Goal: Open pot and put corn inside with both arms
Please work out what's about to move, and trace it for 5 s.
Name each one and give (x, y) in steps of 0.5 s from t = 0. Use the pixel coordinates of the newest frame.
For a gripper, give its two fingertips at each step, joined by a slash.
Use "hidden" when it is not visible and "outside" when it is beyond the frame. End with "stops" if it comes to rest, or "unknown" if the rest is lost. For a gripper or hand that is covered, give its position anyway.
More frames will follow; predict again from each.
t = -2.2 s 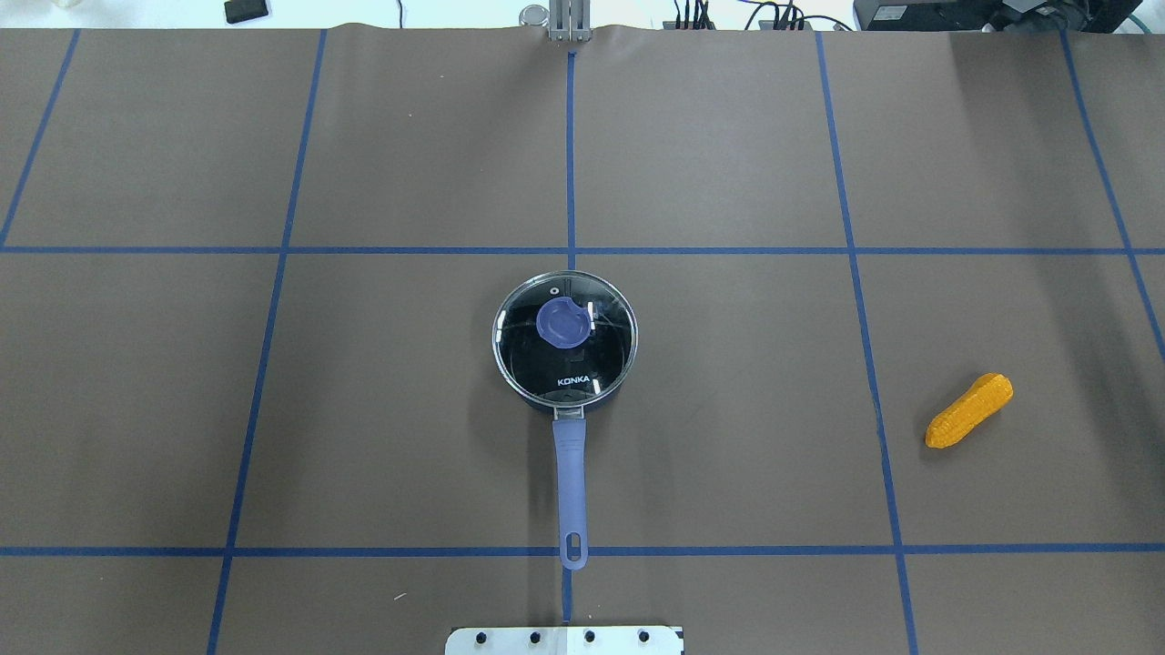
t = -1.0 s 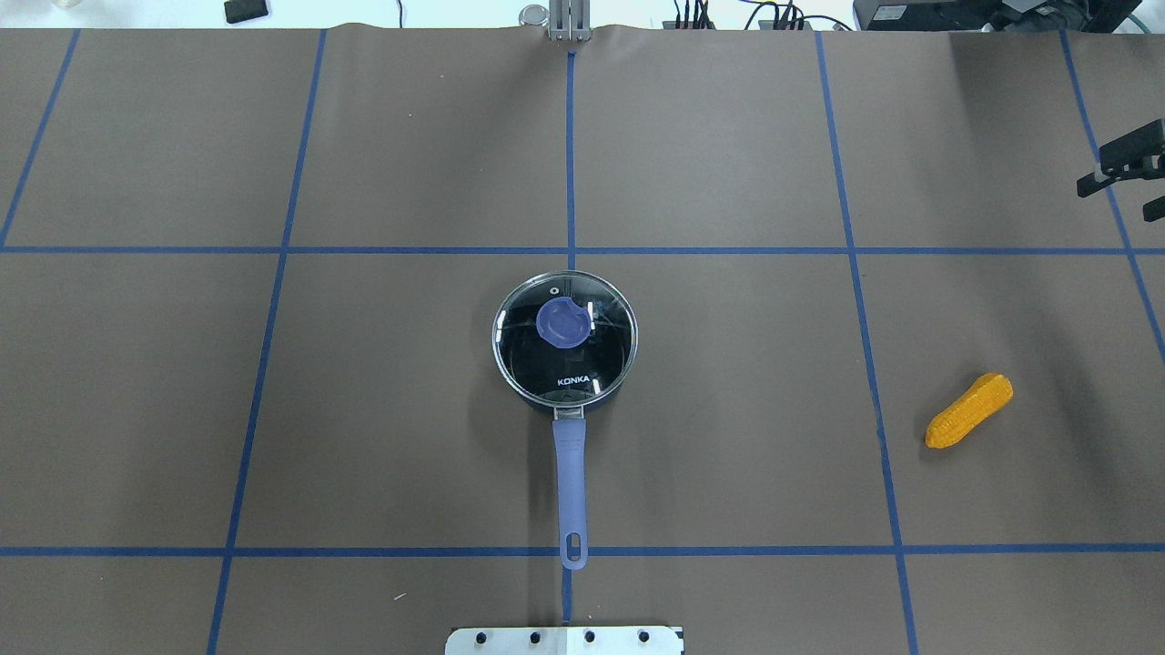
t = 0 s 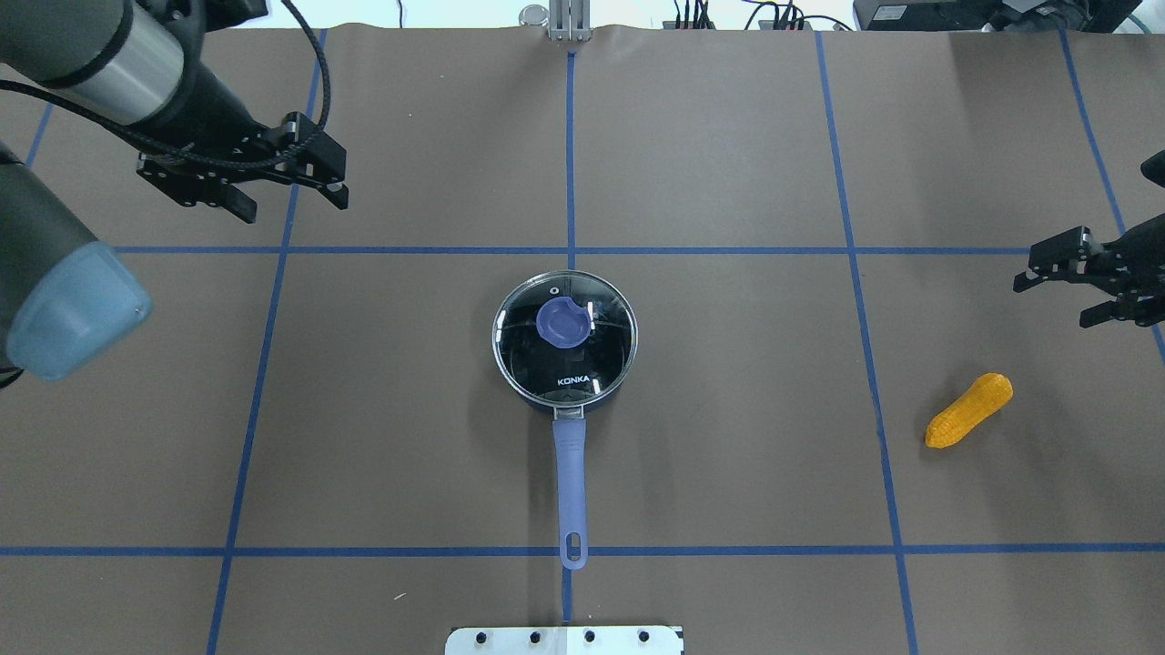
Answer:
yellow corn cob: (968, 409) (968, 409) (968, 409) (970, 411) (972, 413) (972, 413) (971, 411) (975, 397) (985, 358) (995, 318) (991, 302)
robot's left gripper: (260, 215)/(345, 203) (373, 247)/(457, 233) (419, 252)/(503, 237) (441, 258)/(523, 244) (473, 266)/(553, 251) (477, 265)/(557, 250) (477, 269)/(557, 255) (481, 277)/(560, 263) (508, 291)/(586, 278) (519, 303)/(594, 292) (521, 316)/(596, 306)
robot's right gripper: (1016, 288)/(1079, 320) (977, 339)/(1043, 370) (959, 386)/(1027, 414) (950, 412)/(1019, 437) (950, 415)/(1019, 440) (939, 411)/(1008, 435) (933, 408)/(994, 430) (959, 401)/(985, 411) (975, 359)/(1001, 371) (975, 319)/(1000, 332) (970, 300)/(995, 314)

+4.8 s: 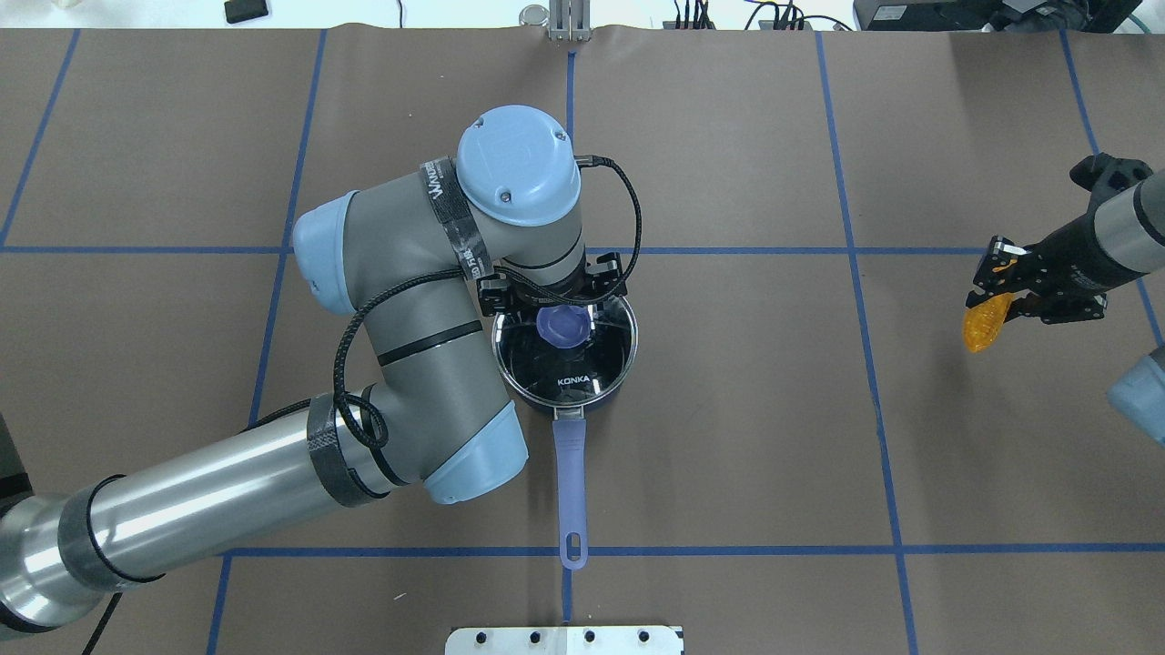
glass lid with blue knob: (564, 337) (564, 337) (564, 336) (558, 334) (534, 328) (399, 304) (269, 290) (193, 300) (149, 317) (137, 332) (136, 335)
yellow corn cob: (992, 304) (990, 300) (986, 295) (957, 268) (918, 239) (815, 215) (709, 250) (622, 322) (573, 360) stops
robot's left gripper: (520, 311)/(595, 301) (525, 319)/(595, 310) (536, 327)/(592, 320) (541, 328)/(593, 322) (513, 311)/(566, 307) (366, 287)/(419, 292) (230, 265)/(280, 279) (143, 276)/(187, 294) (110, 297)/(150, 315) (101, 314)/(140, 331) (102, 313)/(143, 331)
robot's right gripper: (971, 303)/(996, 317) (969, 298)/(994, 311) (968, 296)/(993, 309) (964, 293)/(989, 307) (898, 239)/(924, 253) (800, 207)/(826, 224) (683, 245)/(708, 264) (596, 315)/(621, 333) (558, 353)/(583, 369) stops

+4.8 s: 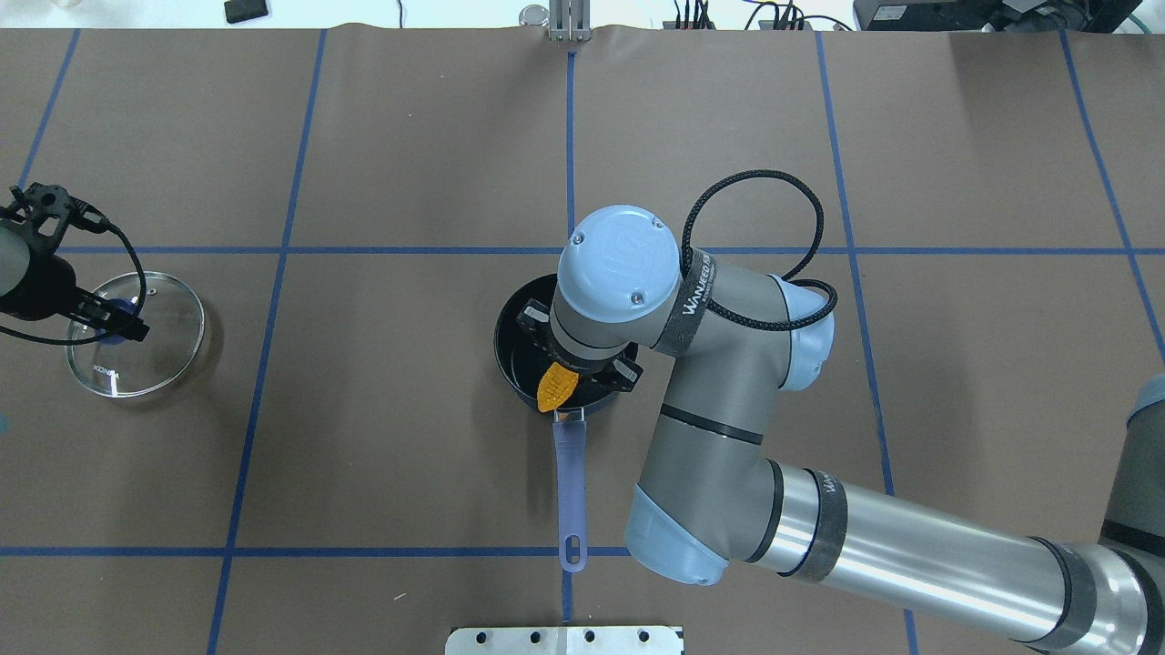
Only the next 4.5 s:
yellow corn cob: (566, 369) (571, 366) (576, 362) (580, 359) (561, 351) (552, 348) stops
robot's left gripper: (101, 315)/(141, 332) (93, 307)/(148, 331) (93, 307)/(149, 332) (60, 294)/(113, 322) outside outside outside outside stops
robot's right gripper: (560, 359)/(584, 375) (564, 359)/(588, 374) (565, 349)/(591, 364) (580, 248)/(646, 284) (736, 149)/(808, 179) (923, 155)/(999, 162) (1113, 162)/outside outside outside outside

